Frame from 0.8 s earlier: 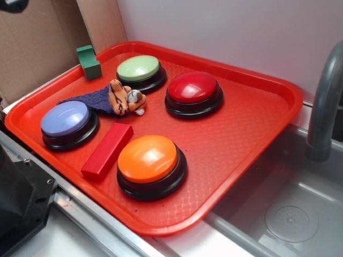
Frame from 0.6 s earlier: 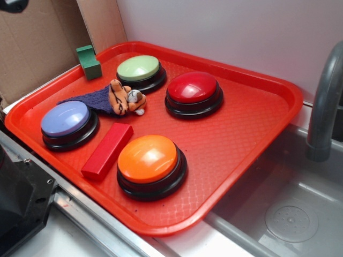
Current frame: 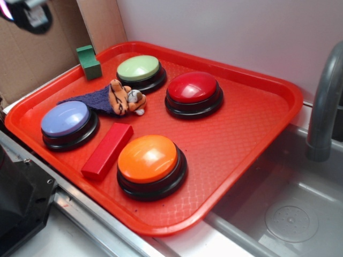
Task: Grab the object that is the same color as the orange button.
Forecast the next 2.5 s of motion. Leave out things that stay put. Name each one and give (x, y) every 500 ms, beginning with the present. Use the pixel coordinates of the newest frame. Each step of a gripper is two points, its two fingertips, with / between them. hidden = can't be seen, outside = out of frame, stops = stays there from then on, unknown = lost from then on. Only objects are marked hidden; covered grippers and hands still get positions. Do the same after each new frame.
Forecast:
robot's right gripper: (23, 26)/(45, 34) (76, 60)/(108, 71) (106, 90)/(137, 104) (105, 95)/(135, 109) (111, 101)/(132, 111) (111, 98)/(126, 105)

